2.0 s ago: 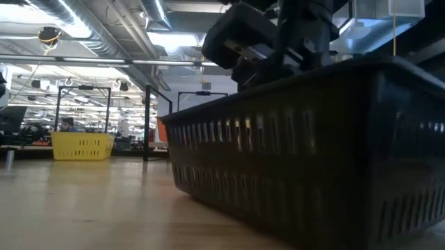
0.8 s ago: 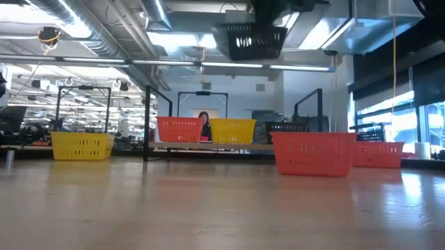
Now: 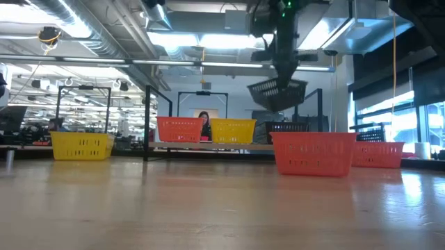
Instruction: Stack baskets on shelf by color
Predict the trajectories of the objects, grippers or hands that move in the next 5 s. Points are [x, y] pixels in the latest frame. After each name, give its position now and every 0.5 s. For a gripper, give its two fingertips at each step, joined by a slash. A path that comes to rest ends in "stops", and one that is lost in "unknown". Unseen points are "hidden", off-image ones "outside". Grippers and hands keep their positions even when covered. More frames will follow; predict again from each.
black plastic basket: [277, 94] [275, 106] [282, 130] stops
yellow plastic basket: [82, 146] [82, 146] [82, 146] [82, 146] [82, 146] [82, 146] [82, 146] [82, 146] [80, 146] [95, 120] [122, 77]
robot's left gripper: [165, 2]/outside [169, 15]/[167, 12] [169, 15]/[167, 12] [167, 15]/[165, 12] [145, 26]/[145, 23] [100, 57]/[102, 55] [87, 111]/[88, 110] [89, 131]/[89, 131] [85, 138]/[84, 138] [83, 128]/[83, 128] [128, 63]/[128, 63]
robot's right gripper: [282, 89]/[282, 89] [280, 100]/[281, 100] [275, 97]/[279, 98] [257, 53]/[259, 55] [274, 30]/[276, 32] [277, 6]/[278, 9] stops

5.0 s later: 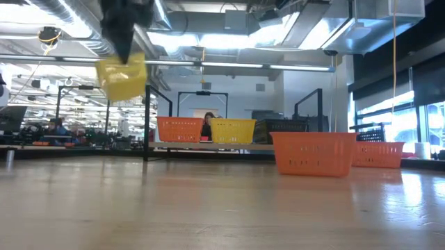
yellow plastic basket: [122, 77] [181, 79] [225, 89] [224, 96] [223, 98] [223, 99] [232, 128] stops
robot's left gripper: [128, 63]/[128, 63] [191, 49]/[191, 49] [229, 76]/[229, 76] [226, 87]/[226, 87] [226, 89]/[226, 89] [226, 89]/[226, 89] [224, 100]/[225, 100] [209, 55]/[210, 54] [187, 9]/[188, 7] [180, 6]/[181, 4] [177, 12]/[178, 10]
robot's right gripper: [276, 8]/[277, 10] [278, 8]/[280, 9] outside outside outside outside outside outside [290, 27]/[291, 34] [297, 74]/[296, 81] [317, 120]/[316, 123]

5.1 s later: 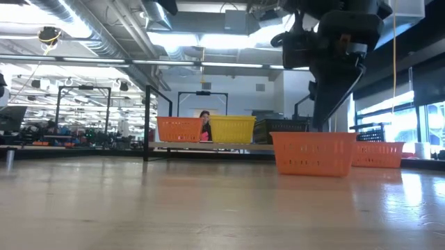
orange plastic basket: [314, 153] [314, 153] [296, 140] [254, 80] [220, 62] [210, 79] [199, 95] [189, 111] [186, 115] [183, 117] [182, 120]
robot's left gripper: [177, 13]/[178, 11] [176, 14]/[177, 13] [176, 15]/[176, 13] [171, 18]/[172, 17] [170, 18]/[171, 17] [166, 20]/[167, 19] stops
robot's right gripper: [317, 121]/[316, 125] [319, 136]/[317, 139] [310, 147]/[310, 147] [246, 54]/[246, 54] [212, 54]/[212, 54] [191, 88]/[191, 88] [192, 98]/[192, 98] [188, 94]/[189, 95] [188, 84]/[190, 84] [198, 93]/[200, 93] [198, 89]/[200, 89]

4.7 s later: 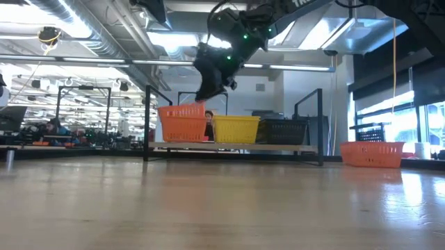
yellow plastic basket: hidden hidden hidden hidden hidden hidden hidden hidden hidden [24, 26] [113, 27]
robot's left gripper: [165, 21]/[166, 20] [158, 25]/[159, 24] [134, 31]/[134, 27] [68, 39]/[66, 31] outside outside outside outside outside outside [133, 23]/[133, 23]
robot's right gripper: [196, 101]/[198, 101] [199, 71]/[201, 71] [210, 54]/[210, 55] outside outside outside outside outside outside outside outside

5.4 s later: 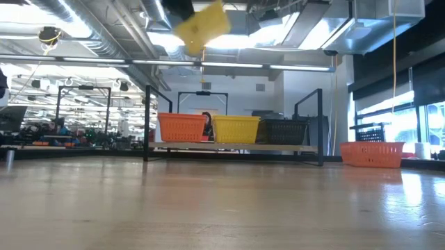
yellow plastic basket: [202, 27] [235, 74] [232, 98] [232, 103] [234, 114] [236, 124] stops
robot's left gripper: [198, 30]/[198, 30] [228, 70]/[228, 70] [226, 93]/[226, 93] [226, 93]/[226, 93] [224, 91]/[224, 92] [218, 51]/[219, 51] [205, 16]/[206, 15] [201, 17]/[201, 16] [198, 17]/[199, 15] [197, 18]/[198, 17] [190, 25]/[191, 24]
robot's right gripper: outside outside outside outside outside outside [367, 49]/[368, 49] [380, 87]/[381, 86] [375, 126]/[373, 124] [366, 128]/[366, 126] [366, 130]/[368, 131]

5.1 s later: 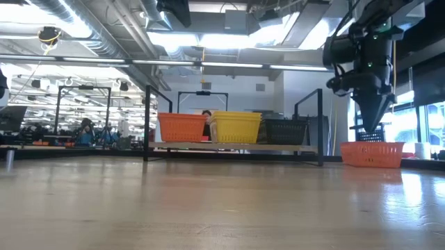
black plastic basket: [283, 130] [283, 130] [283, 130] [278, 129] [270, 128] stops
yellow plastic basket: [236, 128] [236, 128] [236, 128] [230, 128] [221, 127] stops
orange plastic basket: [181, 126] [181, 126] [181, 126] [175, 126] [165, 125] stops
yellow plastic basket: [236, 124] [236, 124] [236, 124] [230, 124] [221, 123] stops
orange plastic basket: [372, 154] [372, 154] [372, 154] [380, 153] [385, 127] [377, 92] [337, 56] [286, 19] [271, 53] [265, 106] [272, 119]
orange plastic basket: [182, 130] [182, 130] [182, 130] [175, 130] [165, 129] stops
yellow plastic basket: [235, 131] [235, 131] [235, 131] [229, 131] [221, 130] stops
black plastic basket: [282, 133] [282, 133] [282, 133] [278, 133] [270, 132] stops
wooden shelf with black frame: [234, 138] [234, 138] [234, 138] [228, 138] [219, 137] stops
robot's left gripper: [190, 26]/[191, 24] [190, 26]/[191, 25] [190, 26]/[191, 25] [190, 26]/[191, 25] [189, 26]/[189, 25] [189, 26]/[189, 25] [178, 32]/[179, 31] [178, 32]/[179, 31] [179, 31]/[179, 30] [180, 30]/[181, 28] [181, 29]/[181, 27]
robot's right gripper: [367, 130]/[369, 131] [359, 137]/[361, 138] [364, 151]/[365, 151] [362, 151]/[362, 151] [364, 122]/[364, 122] [367, 91]/[367, 91] [324, 35]/[324, 35] outside [259, 12]/[259, 12] [257, 83]/[257, 83] [260, 106]/[260, 106]

